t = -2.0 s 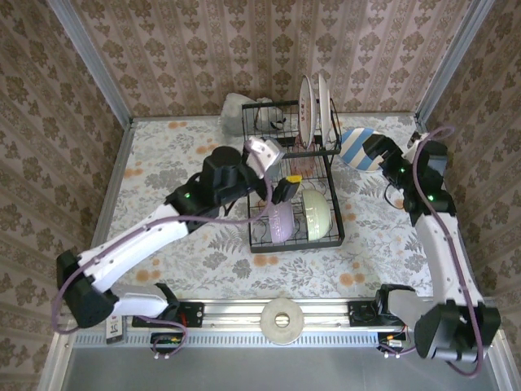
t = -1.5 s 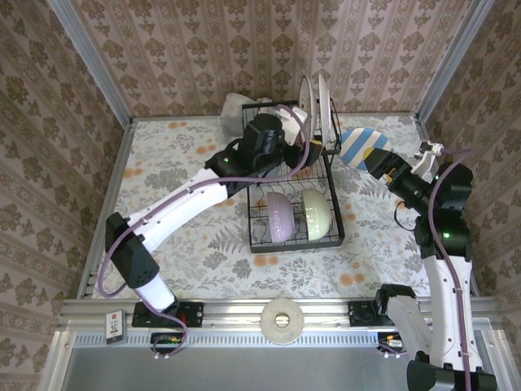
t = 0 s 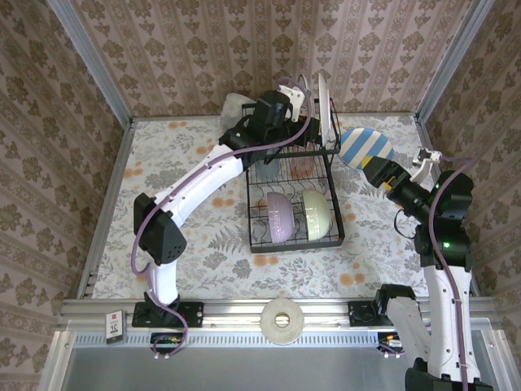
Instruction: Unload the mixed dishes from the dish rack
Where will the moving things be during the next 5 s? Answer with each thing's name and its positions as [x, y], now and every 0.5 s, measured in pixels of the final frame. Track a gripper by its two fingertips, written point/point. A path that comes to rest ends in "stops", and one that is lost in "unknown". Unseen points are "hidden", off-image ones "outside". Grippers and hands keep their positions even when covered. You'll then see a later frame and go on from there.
white plate with orange sunburst: [307, 112] [304, 110] [301, 108] [301, 109] [301, 103] [294, 94] [288, 96] [284, 140] [294, 156] stops
robot's left gripper: [309, 119]/[318, 121] [309, 117]/[314, 117] [309, 116]/[311, 116] [308, 117]/[310, 117] [305, 114]/[306, 115] [294, 113]/[296, 114] [285, 125]/[287, 127] [271, 171]/[272, 172] [281, 182]/[282, 184] [279, 178]/[279, 180] [280, 183]/[280, 184]
robot's right gripper: [365, 159]/[380, 169] [365, 160]/[380, 170] [365, 162]/[380, 171] [365, 163]/[379, 172] [364, 164]/[378, 175] [364, 164]/[378, 175] [365, 164]/[378, 175] [345, 161]/[355, 168] [311, 167]/[322, 173] [313, 165]/[323, 170] [315, 167]/[321, 170]

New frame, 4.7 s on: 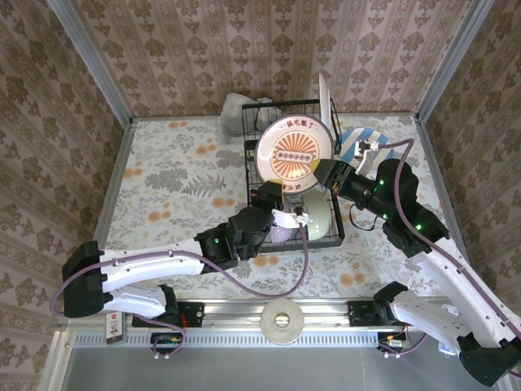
white plate with orange sunburst: [294, 154] [295, 159] [294, 161] [294, 162] [297, 154] [319, 126] [377, 105] [384, 123] [374, 137] [370, 139] [368, 142]
robot's left gripper: [280, 181]/[280, 182] [279, 184]/[279, 185] [278, 186]/[278, 187] [278, 186]/[278, 187] [273, 172]/[279, 194] [220, 156]/[252, 183] [198, 156]/[232, 177] [223, 164]/[249, 187] [232, 170]/[254, 193] stops
robot's right gripper: [313, 164]/[321, 167] [317, 170]/[323, 173] [317, 172]/[321, 174] [317, 173]/[318, 173] [322, 170]/[323, 170] [340, 142]/[342, 142] [406, 119]/[406, 120] [393, 145]/[394, 146] [377, 152]/[378, 153] stops

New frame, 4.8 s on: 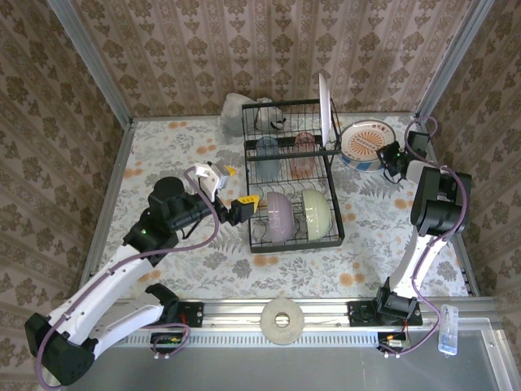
white plate with orange sunburst: [368, 141] [368, 142] [367, 144] [367, 146] [367, 148] [366, 149] stops
robot's right gripper: [379, 152]/[379, 153] [379, 153]/[379, 154] [379, 155]/[380, 156] [380, 157]/[380, 158] [379, 159]/[380, 162] [378, 154]/[383, 164] [382, 155]/[389, 168] [383, 160]/[393, 173] [387, 159]/[401, 174] [382, 160]/[397, 176] [368, 156]/[382, 174]

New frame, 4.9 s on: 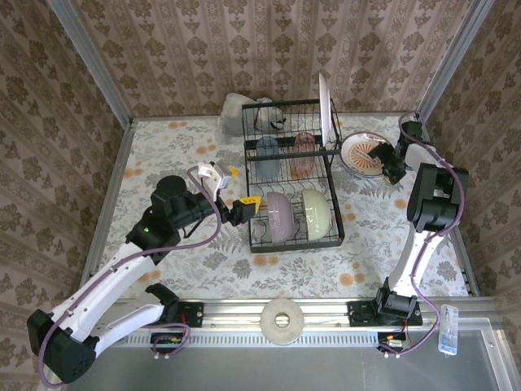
white plate with green lettered rim: [325, 110] [325, 110] [325, 110] [325, 110] [325, 110] [325, 110] [323, 109] [322, 106] [321, 100] [317, 122] [312, 151]
robot's left gripper: [239, 172]/[259, 195] [238, 171]/[259, 193] [259, 166]/[281, 187] [295, 136]/[316, 148] [321, 121]/[338, 126] [326, 115]/[334, 117] [327, 112]/[329, 113] [327, 114]/[328, 114] [321, 114]/[323, 115] [306, 150]/[307, 152] [298, 169]/[298, 171]
robot's right gripper: [372, 158]/[386, 175] [362, 159]/[375, 178] [376, 142]/[393, 164] [380, 169]/[401, 187] [370, 187]/[390, 200] [367, 188]/[387, 200] [366, 187]/[387, 199] [365, 186]/[386, 199] [366, 183]/[386, 196] [367, 167]/[382, 181] [363, 155]/[374, 168]

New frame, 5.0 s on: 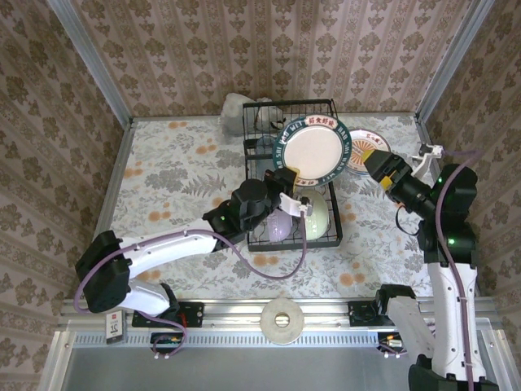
white plate with green lettered rim: [312, 151] [318, 153] [324, 155] [326, 157] [330, 155] [359, 132] [386, 116] [379, 131] [366, 144] stops
robot's left gripper: [298, 169]/[298, 171] [308, 171]/[308, 172] [308, 173]/[308, 174] [309, 175]/[308, 176] [311, 167]/[308, 183] [298, 144]/[312, 174] [237, 124]/[267, 149] [246, 167]/[266, 180] [249, 168]/[267, 180] [248, 172]/[266, 183] [248, 176]/[266, 186]
robot's right gripper: [363, 154]/[375, 168] [352, 162]/[361, 172] [351, 167]/[357, 172] [349, 171]/[352, 173] [352, 173]/[353, 174] [375, 147]/[376, 148] [412, 130]/[413, 131] [394, 146]/[394, 147] [379, 156]/[379, 157] stops

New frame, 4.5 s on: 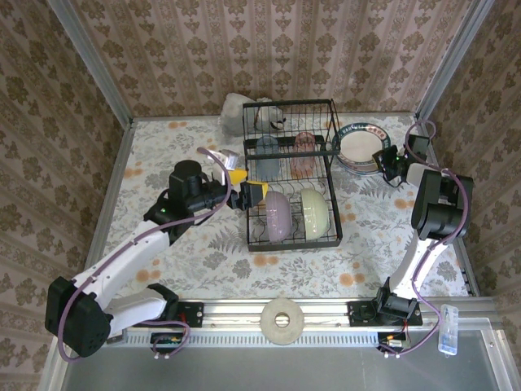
robot's left gripper: [248, 172]/[266, 183] [248, 176]/[266, 186] [250, 176]/[267, 186] [251, 176]/[267, 186] [252, 177]/[268, 187] [245, 183]/[264, 190] [231, 205]/[251, 203] [248, 216]/[265, 214] [257, 217]/[274, 214] [254, 210]/[279, 212] [250, 205]/[278, 210]
robot's right gripper: [375, 156]/[375, 157] [377, 156]/[378, 157] [377, 157]/[378, 158] [376, 159]/[377, 161] [376, 149]/[383, 166] [378, 156]/[391, 179] [384, 153]/[400, 176] [368, 161]/[387, 181] [351, 181]/[373, 194] [345, 195]/[367, 207] [336, 200]/[360, 208]

